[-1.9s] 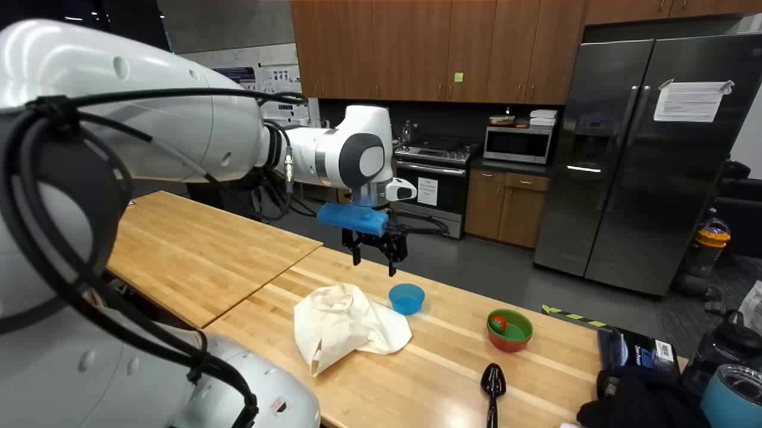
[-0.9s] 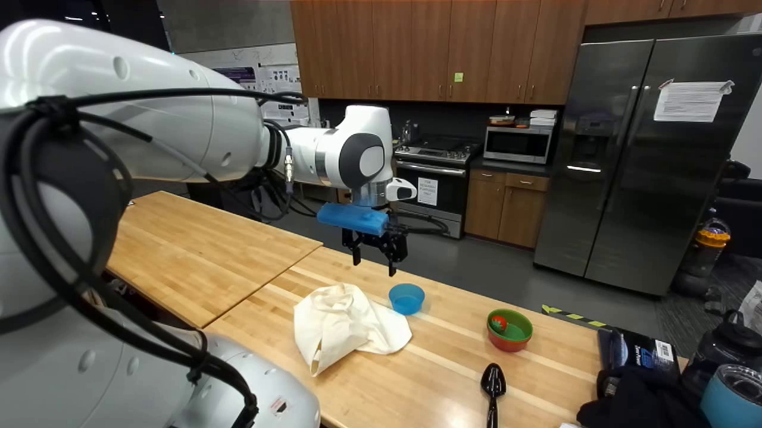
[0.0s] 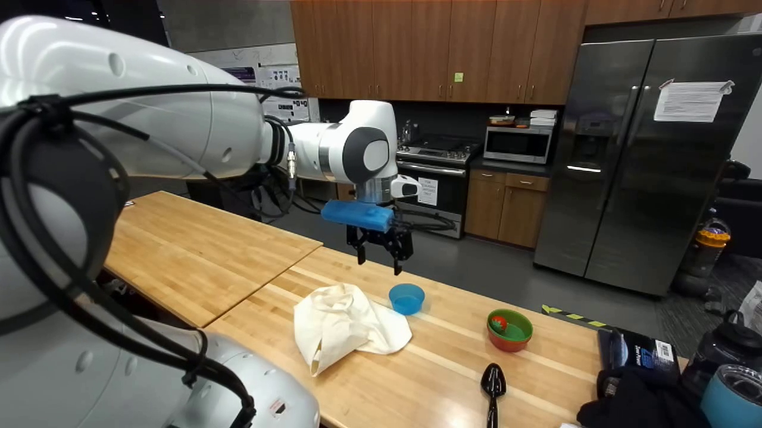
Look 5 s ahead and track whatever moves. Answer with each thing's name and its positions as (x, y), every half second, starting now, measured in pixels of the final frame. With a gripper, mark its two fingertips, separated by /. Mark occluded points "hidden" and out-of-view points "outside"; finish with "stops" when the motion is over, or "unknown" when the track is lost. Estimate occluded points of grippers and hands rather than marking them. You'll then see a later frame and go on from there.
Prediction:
gripper: (397, 274)/(364, 265) (428, 278)/(391, 270) (454, 282)/(414, 275) (456, 304)/(417, 294) (465, 338)/(427, 323) (469, 372)/(431, 354) (464, 381)/(425, 362) (466, 384)/(427, 366) (463, 417)/(423, 396) outside/(457, 406) outside/(456, 418)

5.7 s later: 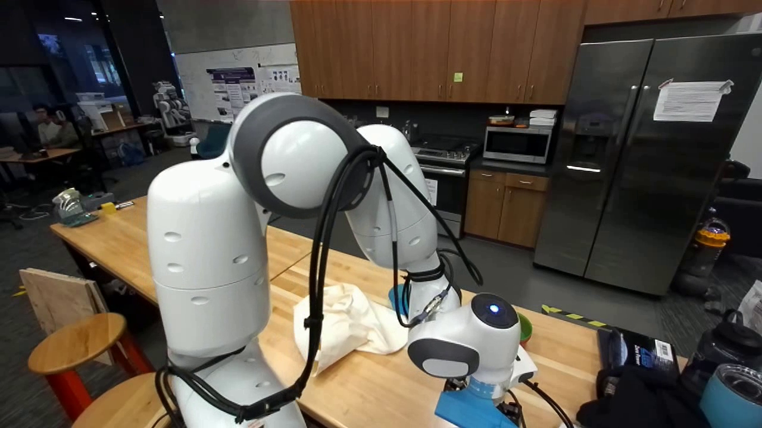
gripper: outside/(458, 411) outside outside outside outside outside outside outside (547, 424)/(531, 419) stops

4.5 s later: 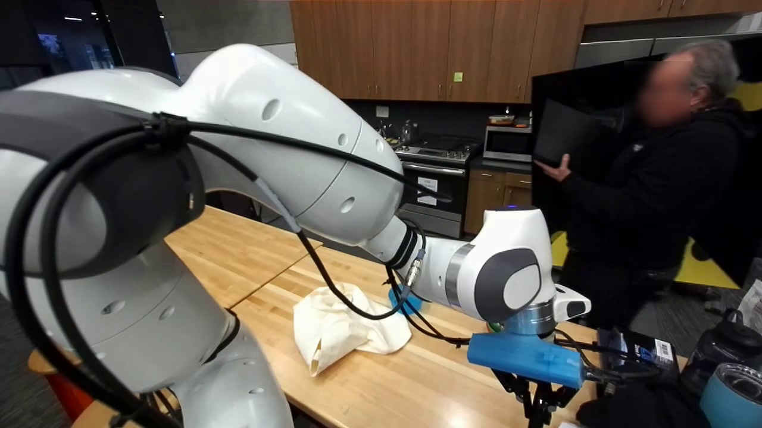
black serving spoon: hidden hidden hidden hidden hidden hidden hidden hidden (563, 362) (564, 329) (552, 325)
gripper: (548, 421)/(532, 416) (548, 421)/(533, 416) (548, 421)/(533, 416) (548, 421)/(533, 416) (548, 421)/(533, 416) (549, 421)/(533, 416) (548, 421)/(533, 416) (559, 419)/(543, 415) (578, 375)/(562, 375) (580, 345)/(567, 348) (571, 340)/(560, 345)

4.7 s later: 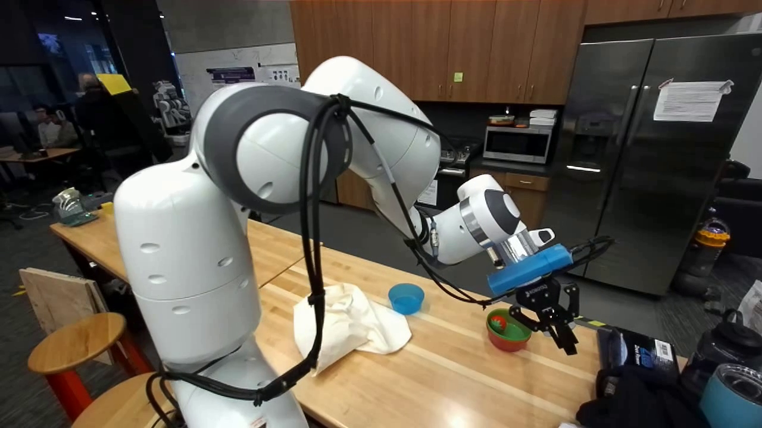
black serving spoon: (560, 327) (545, 323) (529, 320) (532, 322) (529, 321) (526, 320) (523, 321) (517, 321) (509, 320) (501, 319) (494, 317)
red and green bowl: (510, 331) (510, 331) (510, 331) (510, 331) (510, 331) (510, 331) (510, 331) (510, 331) (504, 327) (498, 322) (492, 317)
red toy strawberry: (499, 325) (499, 325) (499, 325) (499, 325) (499, 325) (499, 325) (499, 325) (499, 325) (494, 321) (488, 317) (483, 313)
gripper: (576, 342)/(563, 346) (567, 337)/(556, 343) (548, 331)/(539, 336) (553, 333)/(544, 339) (547, 330)/(539, 336) (547, 323)/(539, 330) (543, 322)/(536, 329) (535, 321)/(529, 327) (529, 318)/(523, 325) (519, 320)/(512, 326) (513, 327)/(505, 331)

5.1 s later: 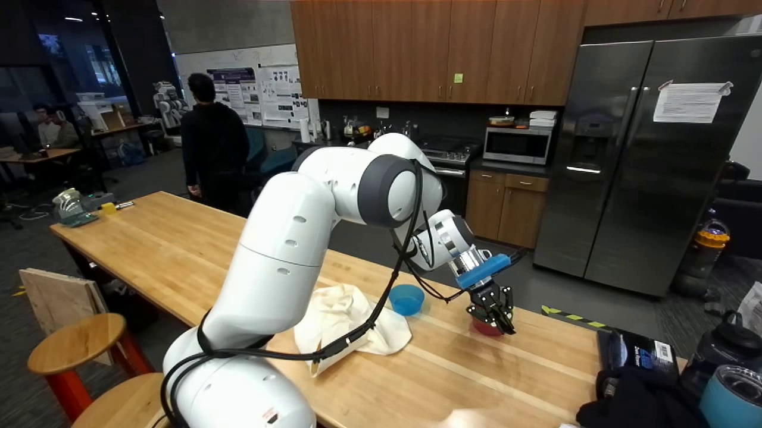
black serving spoon: (493, 317) (487, 316) (486, 314) (484, 310) (482, 306) (478, 299) (474, 292) (459, 288) (444, 287) (433, 285) (425, 285)
red toy strawberry: (482, 311) (479, 309) (477, 307) (476, 303) (475, 298) (470, 292) (465, 286) (450, 281) (435, 280) (424, 279) (417, 281)
gripper: (512, 328)/(504, 332) (506, 332)/(498, 335) (506, 329)/(498, 332) (496, 323)/(488, 325) (497, 321)/(489, 322) (504, 310)/(495, 312) (493, 305)/(485, 308) (476, 299)/(469, 302) (461, 296)/(455, 300) (452, 292)/(446, 297) (446, 290)/(441, 295)

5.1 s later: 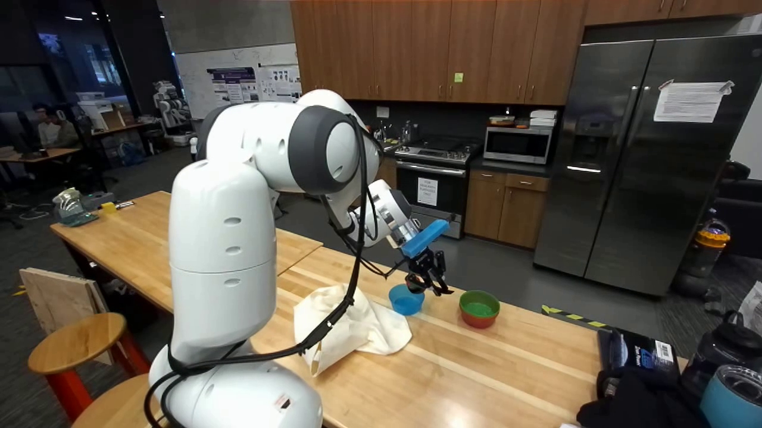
black serving spoon: (424, 285) (422, 288) (426, 298) (428, 297) (430, 295) (429, 294) (426, 292) (424, 295) (428, 290) (436, 280) (444, 270)
red toy strawberry: (416, 282) (413, 286) (418, 298) (419, 296) (421, 294) (419, 293) (415, 290) (413, 295) (408, 297) (408, 300) (409, 303)
gripper: (445, 290)/(440, 295) (445, 290)/(440, 296) (449, 297)/(443, 302) (446, 295)/(441, 300) (451, 291)/(445, 296) (454, 287)/(449, 292) (446, 283)/(441, 288) (443, 282)/(438, 287) (445, 275)/(441, 281) (450, 260)/(447, 265) (459, 259)/(455, 265)

